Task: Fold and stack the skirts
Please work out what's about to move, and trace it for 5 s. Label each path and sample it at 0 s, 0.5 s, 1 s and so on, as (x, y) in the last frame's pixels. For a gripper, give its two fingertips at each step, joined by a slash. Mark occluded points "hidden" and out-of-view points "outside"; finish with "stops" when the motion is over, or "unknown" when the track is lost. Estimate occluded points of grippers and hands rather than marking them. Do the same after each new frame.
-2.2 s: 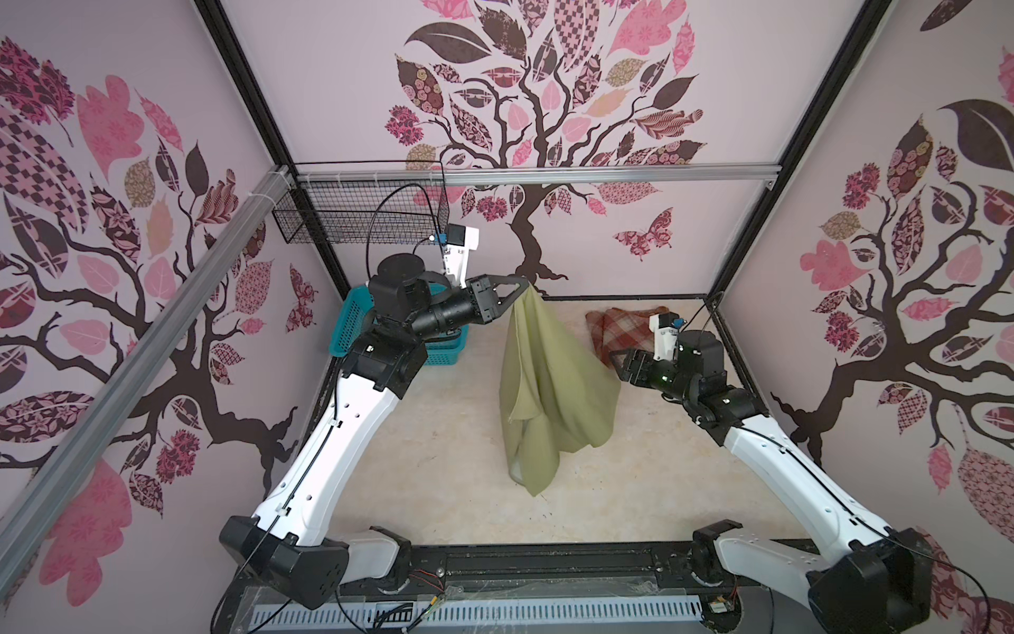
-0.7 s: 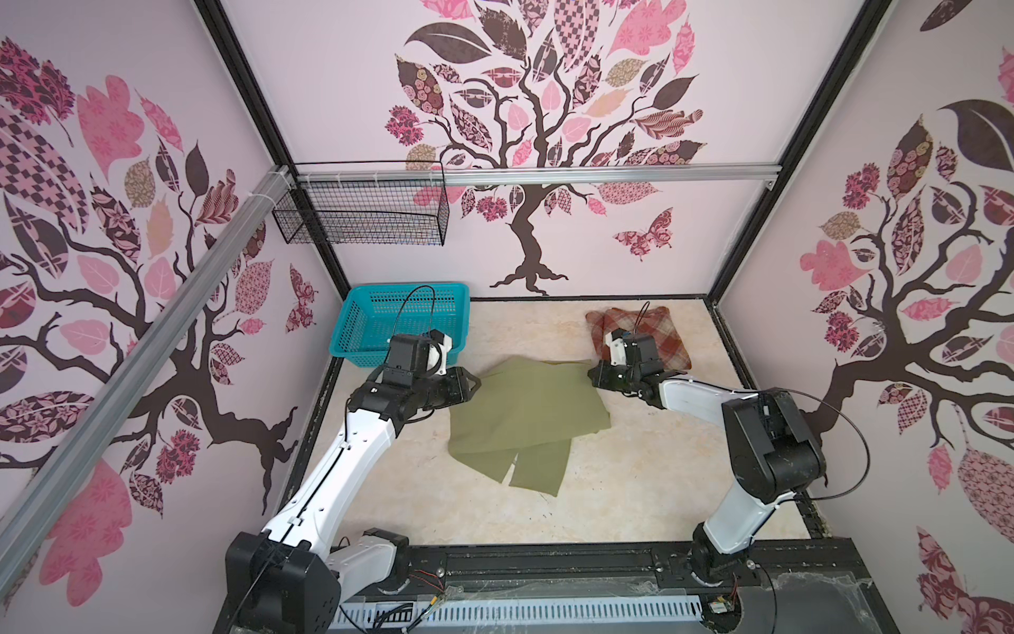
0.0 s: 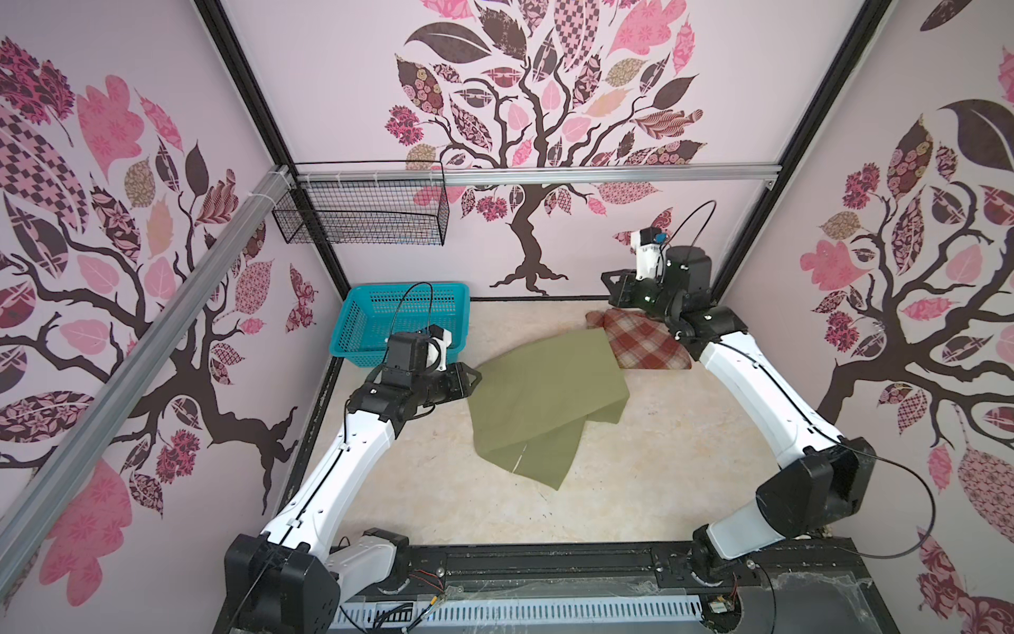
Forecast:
olive green skirt: (545, 401) (548, 404) (548, 404) (548, 404) (548, 404) (548, 404) (601, 320) (604, 341) (583, 381) (578, 396) (578, 396)
robot's left gripper: (469, 380)/(481, 377) (473, 379)/(484, 376) (473, 381)/(484, 378) (473, 382)/(484, 378) (474, 385)/(485, 381) (474, 388)/(485, 384) (473, 381)/(483, 377) (466, 374)/(476, 370) (456, 406)/(468, 402) (493, 425)/(507, 420) (512, 452)/(524, 447)
robot's right gripper: (601, 276)/(601, 277) (600, 296)/(616, 296) (605, 336)/(624, 341) (598, 332)/(613, 336) (597, 337)/(608, 340) (600, 343)/(601, 343) (613, 257)/(614, 257) (544, 313)/(545, 313) (524, 424)/(540, 421) (551, 414)/(575, 412) (568, 417)/(594, 417)

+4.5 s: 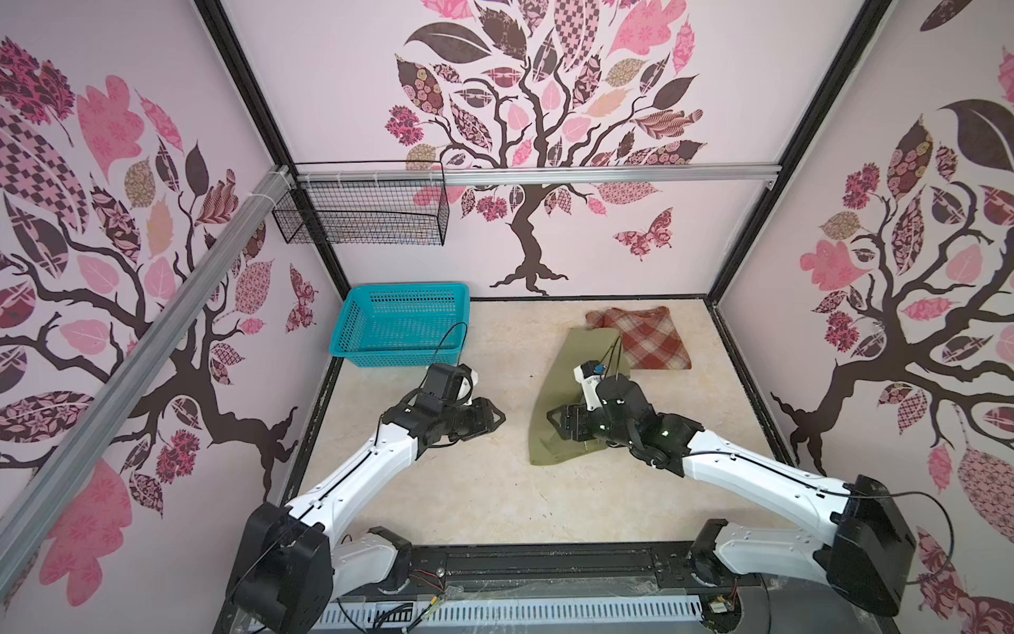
olive green skirt: (578, 396) (578, 396) (578, 396) (578, 396) (578, 396) (578, 396) (578, 396) (578, 396) (578, 396) (562, 363) (537, 369)
robot's left gripper: (491, 424)/(504, 419) (511, 451)/(524, 447) (519, 467)/(533, 463) (524, 462)/(537, 459) (527, 459)/(540, 455) (533, 458)/(534, 458) (534, 455)/(534, 455) (533, 455)/(534, 455) (532, 452)/(533, 452) (481, 378)/(481, 378) (450, 330)/(450, 329)
robot's right gripper: (548, 415)/(572, 412) (568, 417)/(594, 417) (568, 412)/(594, 413) (567, 413)/(593, 414) (566, 413)/(591, 415) (568, 416)/(592, 417) (570, 415)/(589, 416) (573, 410)/(589, 410) (577, 410)/(578, 410) (617, 350)/(618, 351) (622, 331)/(623, 331)

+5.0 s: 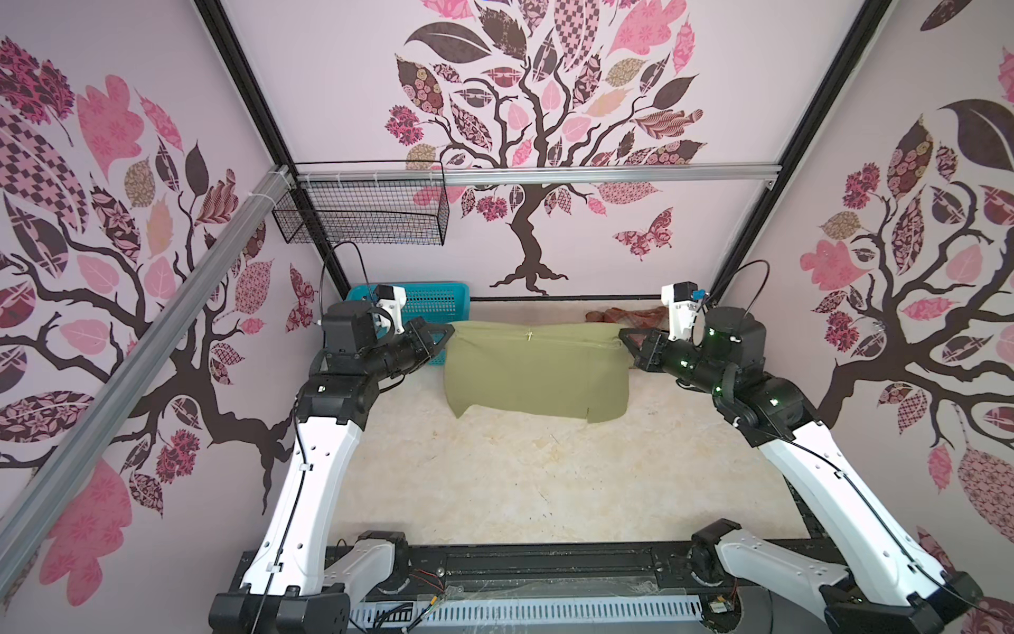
olive green skirt: (537, 369) (536, 344) (534, 351) (531, 380) (528, 404) (523, 414) (517, 424) (512, 434) stops
robot's left gripper: (450, 330)/(450, 329) (452, 296)/(452, 296) (461, 276)/(461, 276) (475, 405)/(475, 405) (468, 458)/(468, 458) (460, 472)/(461, 472) (462, 479)/(462, 478) (454, 464)/(461, 458) (463, 449)/(469, 444) (477, 448)/(483, 444) (480, 448)/(485, 443)
robot's right gripper: (622, 331)/(623, 331) (617, 297)/(618, 297) (619, 275)/(620, 275) (604, 411)/(605, 412) (605, 442)/(606, 442) (600, 462)/(601, 462) (602, 470)/(602, 470) (599, 460)/(613, 465) (597, 400)/(612, 407) (581, 370)/(594, 376) (580, 369)/(595, 376)

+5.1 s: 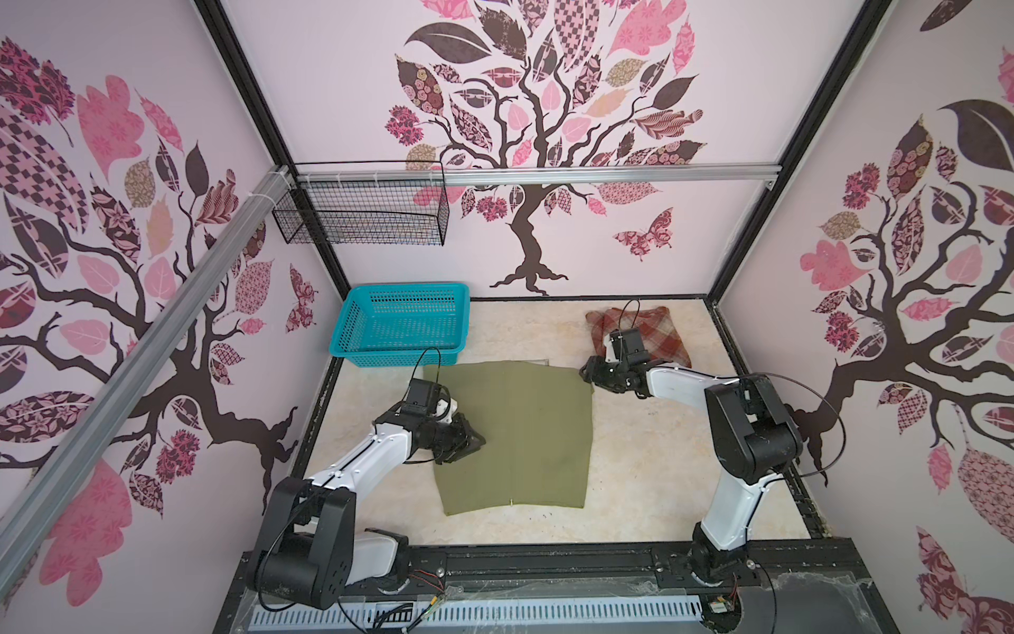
robot's right gripper: (581, 371)/(596, 377) (583, 372)/(584, 373) (569, 384)/(569, 384) (574, 406)/(581, 407) (594, 383)/(609, 389) (594, 387)/(608, 391) (594, 383)/(595, 384) (593, 355)/(601, 357) (598, 360)/(611, 362) (587, 438)/(588, 438) (591, 459)/(591, 459)

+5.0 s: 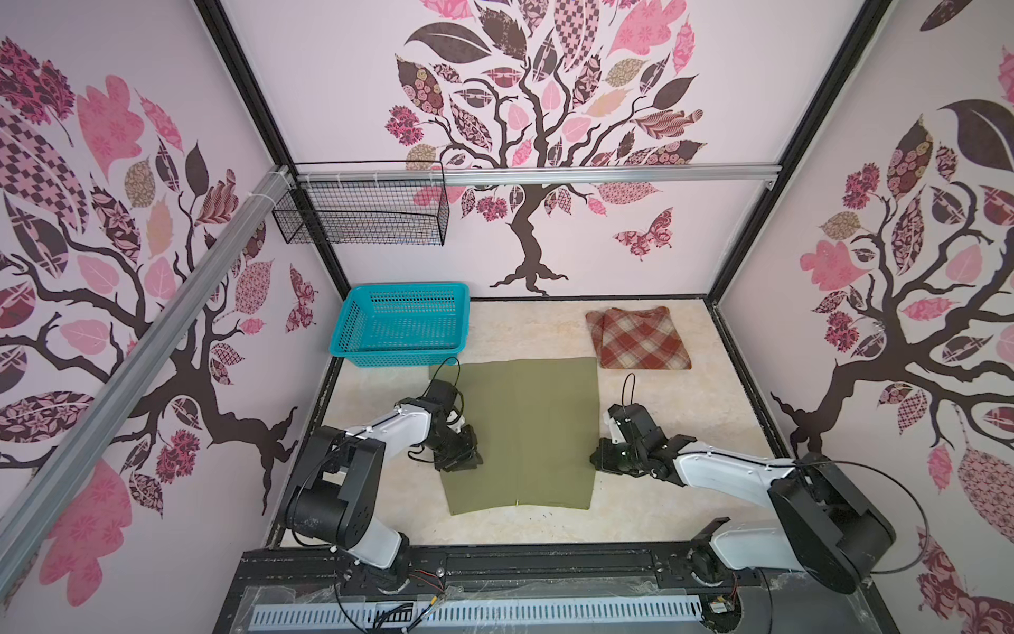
robot's left gripper: (476, 466)/(481, 463) (504, 479)/(510, 477) (525, 470)/(531, 467) (536, 464)/(542, 462) (547, 468)/(552, 466) (549, 464)/(554, 463) (523, 407)/(527, 404) (461, 392)/(465, 389) (425, 427)/(432, 416) (416, 450)/(419, 441) (420, 451)/(423, 442)
robot's right gripper: (591, 459)/(592, 460) (596, 430)/(597, 430) (595, 407)/(595, 407) (610, 414)/(610, 415) (607, 412)/(608, 412) (601, 401)/(602, 401) (606, 384)/(607, 384) (602, 406)/(603, 406) (589, 425)/(591, 425) (573, 431)/(576, 431) (565, 426)/(567, 426)

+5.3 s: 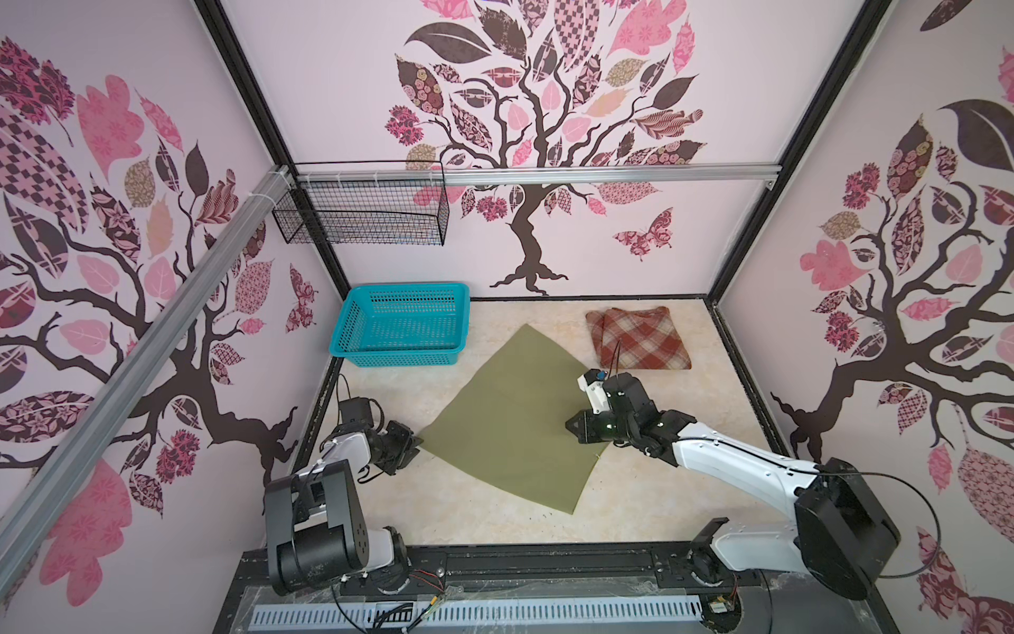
olive green skirt: (523, 422) (523, 421) (523, 420) (523, 420) (522, 420) (520, 419) (515, 418) (505, 423) (497, 430) stops
robot's left gripper: (418, 450)/(422, 441) (419, 446)/(419, 446) (412, 431)/(412, 430) (413, 433)/(413, 432) (414, 433)/(414, 432) (413, 428)/(413, 428) (401, 402)/(401, 402) (392, 391)/(392, 390) (386, 384)/(386, 384) (395, 382)/(395, 382) (423, 356)/(423, 356)
robot's right gripper: (565, 426)/(567, 425) (568, 435)/(570, 435) (561, 478)/(567, 475) (554, 510)/(565, 499) (549, 513)/(558, 502) (554, 510)/(554, 510) (541, 500)/(541, 499) (534, 512)/(534, 511) (526, 518)/(527, 517) (522, 521)/(522, 520) (537, 485)/(537, 485)

